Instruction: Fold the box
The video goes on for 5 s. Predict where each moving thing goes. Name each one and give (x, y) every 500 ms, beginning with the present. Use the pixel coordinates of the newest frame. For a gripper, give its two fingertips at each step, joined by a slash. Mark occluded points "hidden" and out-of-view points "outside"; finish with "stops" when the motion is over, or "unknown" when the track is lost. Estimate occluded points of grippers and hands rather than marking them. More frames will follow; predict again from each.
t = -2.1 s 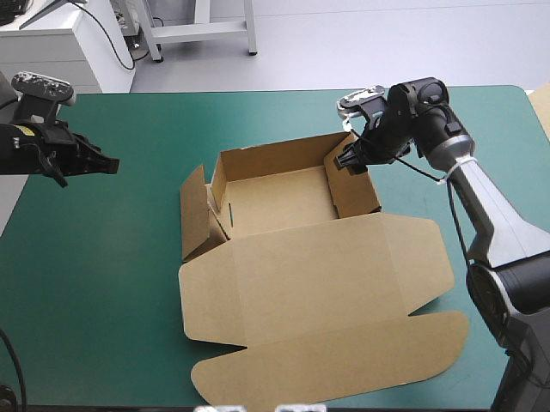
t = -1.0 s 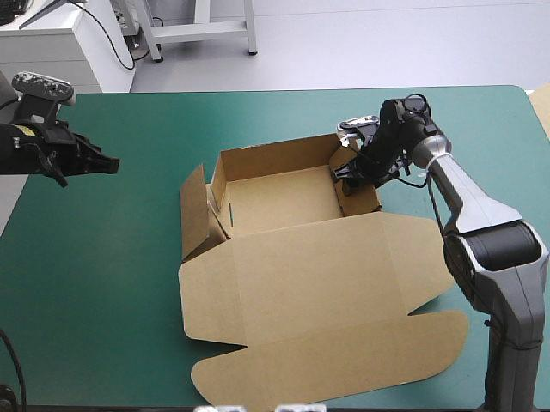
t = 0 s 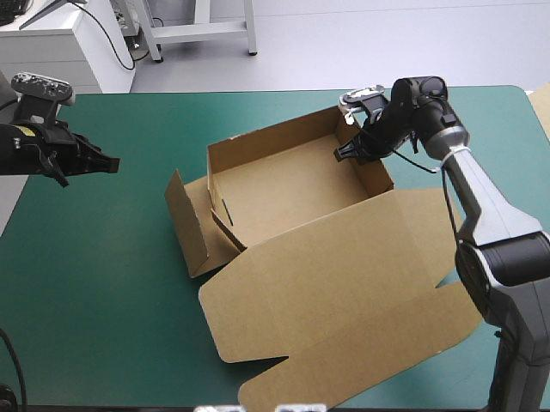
brown cardboard box: (325, 257) (334, 236) (343, 214) (343, 197) (331, 188) (320, 180) (312, 176) (303, 171) (298, 163) (296, 165) (306, 187)
left gripper: (112, 164)/(105, 166) (142, 158)/(137, 161) (172, 153)/(169, 156) (196, 144)/(195, 148) (209, 131)/(208, 135) (218, 119)/(218, 123) (214, 111)/(214, 118) (212, 105)/(211, 113) (229, 106)/(211, 122) (222, 111)/(208, 117) (228, 130)/(218, 131)
right gripper: (361, 163)/(368, 160) (387, 143)/(395, 140) (413, 124)/(421, 121) (424, 110)/(433, 108) (411, 106)/(420, 104) (399, 103)/(408, 101) (387, 101)/(397, 99) (376, 99)/(386, 98) (371, 98)/(381, 97) (372, 101)/(381, 100) (376, 117)/(385, 116)

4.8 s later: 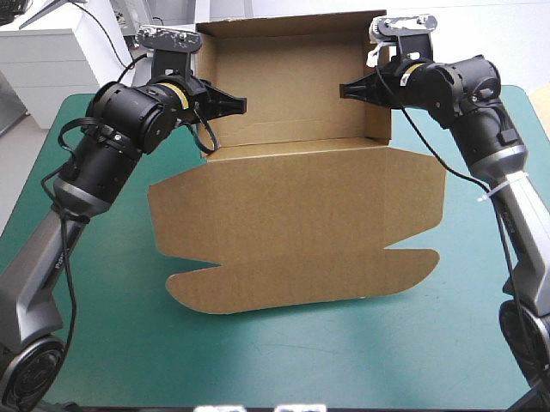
brown cardboard box: (296, 167) (315, 212) (310, 252) (307, 262) (301, 264) (299, 264) (299, 264) (299, 264) (299, 264) (299, 264) (348, 254)
left gripper: (217, 113)/(207, 114) (238, 149)/(229, 150) (235, 174)/(227, 174) (235, 185)/(227, 184) (236, 187)/(221, 184) (249, 186)/(210, 177) (231, 156)/(196, 149) (187, 189)/(156, 181) (148, 305)/(124, 291) (138, 322)/(115, 307) (136, 325)/(113, 310)
right gripper: (372, 103)/(382, 102) (379, 134)/(388, 133) (368, 168)/(376, 167) (362, 180)/(371, 179) (353, 184)/(367, 181) (331, 185)/(370, 177) (348, 163)/(383, 156) (350, 157)/(385, 149) (345, 173)/(375, 166) (350, 179)/(364, 176) (373, 163)/(381, 160)

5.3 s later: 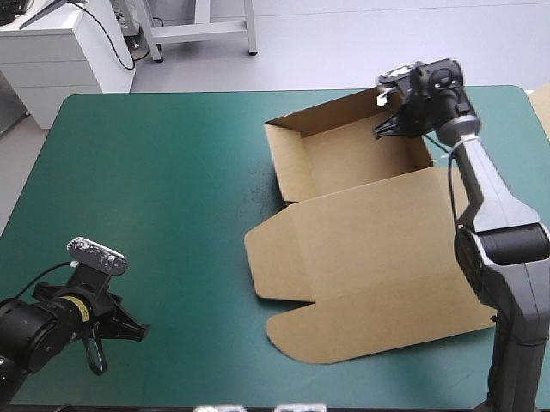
brown cardboard box: (384, 227) (457, 208) (471, 211) (481, 215) stops
left gripper: (136, 325)/(113, 310) (135, 327)/(112, 312) (140, 326)/(117, 307) (144, 324)/(121, 303) (144, 324)/(121, 303) (146, 324)/(123, 302) (154, 322)/(134, 298) (160, 332)/(141, 305) (165, 352)/(150, 322) (167, 368)/(155, 337) (166, 373)/(153, 343)
right gripper: (403, 137)/(412, 135) (522, 133)/(531, 133) (536, 134)/(542, 137) (543, 130)/(548, 137) (527, 111)/(548, 118) (495, 112)/(525, 119) (404, 182)/(426, 192) (396, 259)/(403, 288) (418, 311)/(418, 359) (422, 330)/(422, 384) (422, 330)/(422, 384)

